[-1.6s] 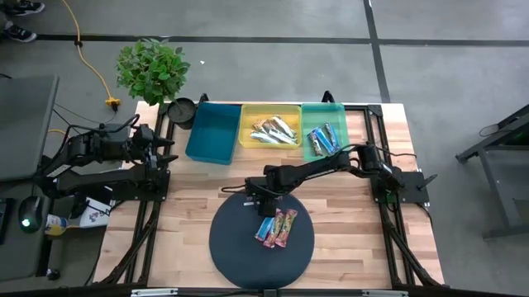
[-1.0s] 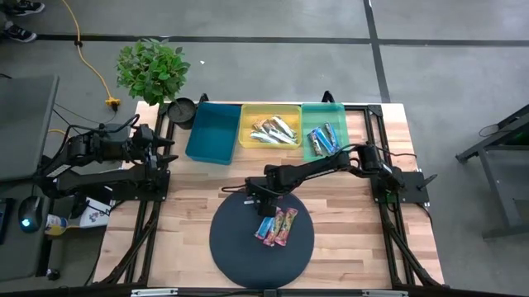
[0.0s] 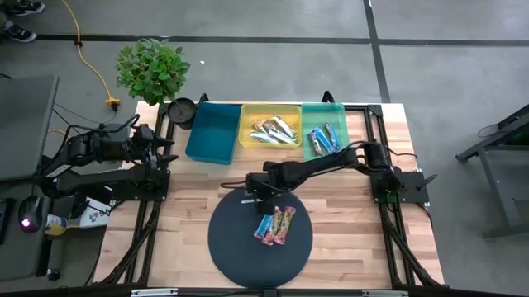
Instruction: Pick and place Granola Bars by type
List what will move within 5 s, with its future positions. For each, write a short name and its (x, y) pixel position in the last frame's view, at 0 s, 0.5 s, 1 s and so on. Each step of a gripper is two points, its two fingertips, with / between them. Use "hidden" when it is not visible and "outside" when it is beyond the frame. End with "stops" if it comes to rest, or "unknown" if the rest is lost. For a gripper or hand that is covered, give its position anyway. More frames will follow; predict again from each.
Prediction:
blue granola bar: (261, 195) (261, 195) (261, 195) (261, 195) (261, 194) (256, 188) (244, 174) (225, 130) (220, 136) (215, 141) (212, 146)
robot's right gripper: (261, 194)/(262, 189) (260, 194)/(261, 188) (260, 195)/(261, 188) (260, 196)/(262, 187) (261, 194)/(262, 190) (262, 193)/(262, 193) (244, 178)/(245, 177) (226, 134)/(226, 133) (209, 130)/(210, 128) (215, 144)/(216, 143) (217, 149)/(218, 146)

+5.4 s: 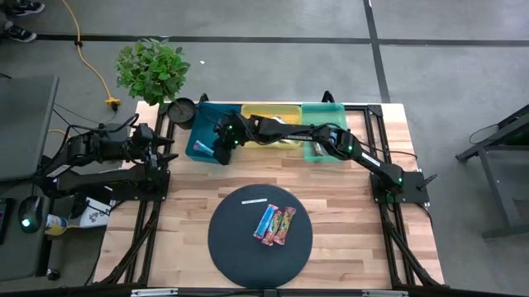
robot's right gripper: (211, 149)/(213, 145) (230, 158)/(231, 152) (254, 190)/(258, 184) (257, 212)/(265, 209) (243, 229)/(253, 228) (261, 230)/(272, 227) (282, 227)/(293, 226) (281, 226)/(293, 225) (279, 229)/(290, 228) stops

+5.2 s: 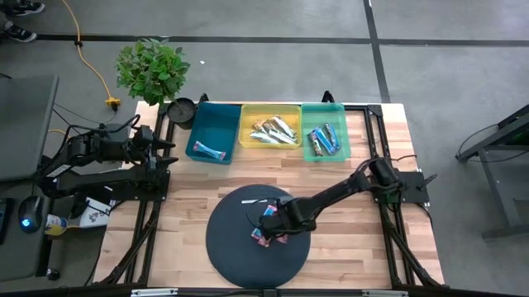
pink granola bar: (283, 224) hidden hidden hidden hidden (213, 124) (216, 131) (219, 137) (218, 142) (216, 146) (216, 147)
robot's right gripper: (281, 227)/(285, 226) (271, 214)/(275, 214) (233, 177)/(236, 176) (224, 132)/(226, 131) (212, 118)/(214, 116) (215, 133)/(216, 131) (218, 137)/(219, 135) (219, 142)/(220, 139) (218, 151)/(218, 148) (218, 147)/(219, 141) (213, 136)/(215, 129)

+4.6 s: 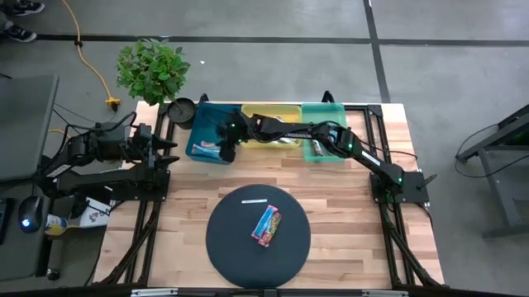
robot's right gripper: (215, 145)/(217, 138) (216, 135)/(218, 127) (228, 145)/(229, 137) (233, 167)/(234, 159) (233, 194)/(235, 186) (239, 223)/(242, 216) (247, 246)/(252, 239) (251, 256)/(256, 249) (266, 262)/(273, 256) (266, 247)/(274, 244) (263, 238)/(274, 236)

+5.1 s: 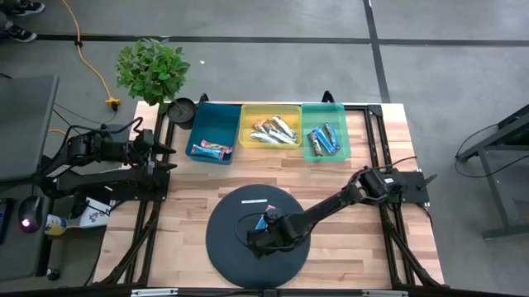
pink granola bar: hidden (269, 229) (269, 229) (271, 230) (274, 232) (275, 233) (275, 233) (275, 233) (273, 232) hidden (259, 191)
robot's right gripper: (264, 237)/(275, 235) (269, 221)/(281, 220) (270, 223)/(281, 222) (267, 228)/(278, 227) (270, 232)/(282, 231) (274, 233)/(283, 232) (273, 231)/(280, 231) (273, 232)/(280, 231) (270, 231)/(277, 231) (268, 230)/(274, 229) (258, 210)/(265, 208)

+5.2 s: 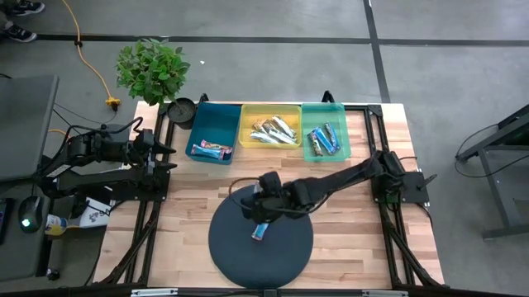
pink granola bar: (259, 191) (244, 183) (230, 174) (222, 168) stops
robot's left gripper: (175, 153)/(176, 166) (175, 153)/(176, 166) (175, 152)/(176, 166) (175, 151)/(177, 165) (176, 150)/(177, 163) (178, 147)/(179, 160) (184, 146)/(185, 162) (206, 159)/(207, 173) (218, 167)/(216, 180) (224, 158)/(223, 171) (224, 161)/(221, 174)
robot's right gripper: (254, 198)/(261, 195) (244, 168)/(251, 165) (231, 139)/(235, 134) (228, 167)/(229, 161) (221, 178)/(222, 172) (214, 178)/(215, 168) (218, 165)/(220, 153) (249, 140)/(254, 128) (261, 143)/(266, 129) (262, 151)/(267, 137) (261, 152)/(267, 139)

